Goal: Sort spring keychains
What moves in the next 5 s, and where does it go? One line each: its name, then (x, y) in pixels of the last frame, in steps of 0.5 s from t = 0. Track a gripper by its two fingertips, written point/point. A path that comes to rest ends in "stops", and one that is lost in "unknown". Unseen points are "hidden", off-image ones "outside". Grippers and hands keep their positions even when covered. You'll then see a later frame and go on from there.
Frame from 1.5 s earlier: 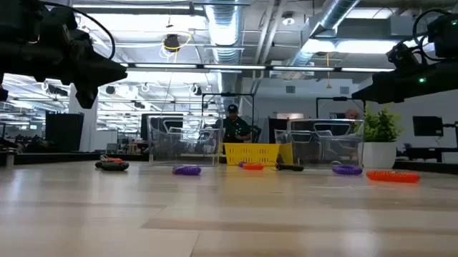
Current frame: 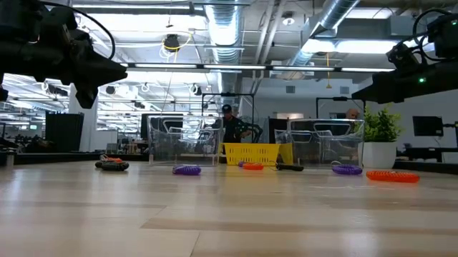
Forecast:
robot's left gripper: (126, 76)/(125, 72) (126, 76)/(125, 72) (126, 76)/(125, 72) (126, 76)/(125, 72) (128, 74)/(127, 70) (130, 70)/(129, 65) (124, 7)/(121, 1) (170, 3)/outside (172, 32)/(172, 28) (170, 37)/(170, 33) (170, 37)/(170, 33)
robot's right gripper: (352, 98)/(356, 97) (352, 98)/(356, 97) (352, 98)/(356, 97) (352, 98)/(356, 97) (353, 98)/(357, 97) (354, 99)/(358, 97) (350, 88)/(353, 93) (351, 39)/(350, 47) (349, 35)/(344, 44) (371, 70)/(364, 80) (403, 115)/(395, 123)

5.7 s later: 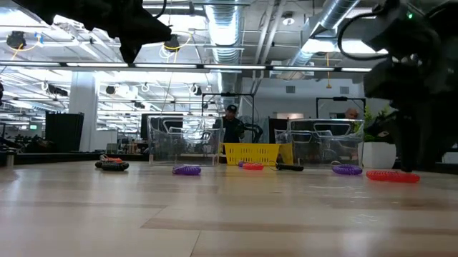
red spring keychain: (393, 176) (383, 176) (383, 176) (379, 175) (379, 166) (380, 154) (360, 130) (333, 101) (308, 83) (309, 128) (310, 151)
robot's right gripper: (423, 169)/(407, 172) (401, 168)/(388, 169) (390, 168)/(379, 169) (397, 191)/(385, 189) (392, 188)/(391, 188) (393, 162)/(392, 162) (361, 81)/(360, 81) (322, 30)/(322, 31) (306, 83)/(307, 83) (306, 126)/(307, 126) (306, 142)/(308, 142)

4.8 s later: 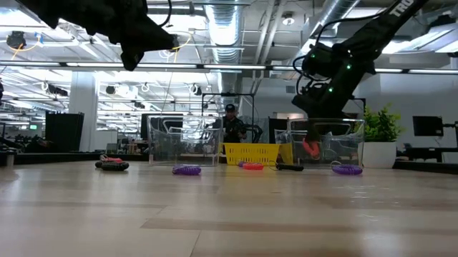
red spring keychain: (311, 147) (306, 158) (303, 163) stops
robot's left gripper: (173, 46)/(173, 41) (173, 47)/(173, 42) (173, 47)/(173, 42) (173, 47)/(173, 42) (171, 42)/(170, 37) (140, 39)/(139, 34) (105, 31)/(101, 24) (91, 36)/(86, 29) (99, 43)/(95, 36) stops
robot's right gripper: (307, 142)/(309, 142) (306, 142)/(309, 143) (298, 120)/(303, 122) (283, 46)/(285, 49) (278, 57)/(275, 58) (264, 99)/(262, 99) (241, 134)/(241, 133) (256, 152)/(257, 150) (254, 152)/(254, 150) (250, 154)/(250, 152) (255, 176)/(255, 174)

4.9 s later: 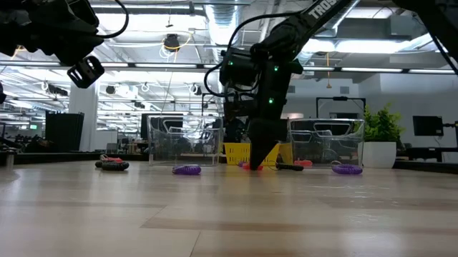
red spring keychain: (253, 167) (252, 150) (252, 132) (283, 84) (316, 58) (317, 99) (313, 136) (311, 164) stops
robot's left gripper: (100, 43)/(96, 36) (100, 45)/(95, 38) (115, 69)/(113, 63) (119, 73)/(119, 66) (124, 63)/(124, 55) (135, 64)/(135, 57) (120, 62)/(119, 53) (107, 55)/(105, 45) (108, 54)/(106, 45) (139, 17)/(139, 14) (119, 75)/(120, 75)
robot's right gripper: (254, 176)/(254, 173) (257, 176)/(257, 176) (258, 137)/(258, 137) (274, 60)/(274, 60) (321, 49)/(321, 49) (316, 98)/(316, 98) (312, 125)/(312, 125) (312, 120)/(314, 120) (320, 78)/(321, 80) (329, 26)/(330, 30) (343, 4)/(342, 9)

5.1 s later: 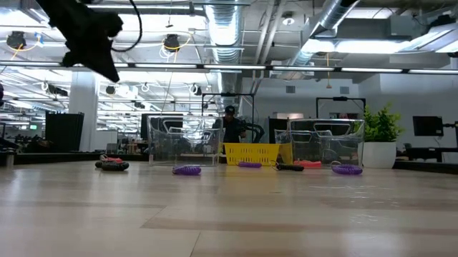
robot's left gripper: (117, 82)/(117, 82) (107, 119)/(114, 118) (112, 142)/(119, 141) (107, 157)/(114, 157) (109, 152)/(117, 152) (101, 151)/(108, 150) (107, 153)/(114, 152) (109, 153)/(116, 153) (108, 155)/(116, 154) (107, 158)/(114, 158) (105, 159)/(112, 159)
robot's right gripper: (343, 2)/(342, 7) (341, 1)/(340, 5) (339, 2)/(338, 6) (338, 2)/(338, 6) (338, 2)/(338, 6) (338, 2)/(338, 6) (337, 1)/(337, 5) outside/(335, 3) stops

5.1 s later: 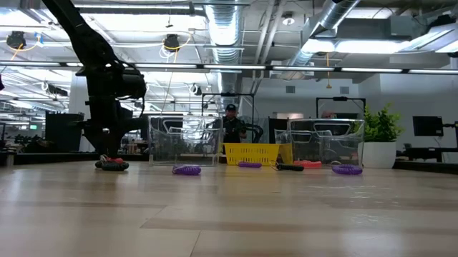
red spring keychain: (112, 161) (112, 161) (107, 162) (99, 162) (115, 129) (125, 90) (157, 60) (190, 30) (205, 18) (205, 12) (204, 6)
robot's left gripper: (105, 159)/(112, 159) (106, 160)/(113, 161) (103, 164)/(108, 164) (93, 161)/(94, 161) (111, 127)/(113, 127) (122, 89)/(123, 88) (156, 31)/(156, 29) (193, 5)/(193, 2) (203, 23)/(204, 21) (203, 16)/(204, 14) (202, 11)/(203, 9)
robot's right gripper: outside/(334, 2) outside/(334, 2) outside outside outside outside outside outside outside outside/(220, 4) outside/(219, 5)

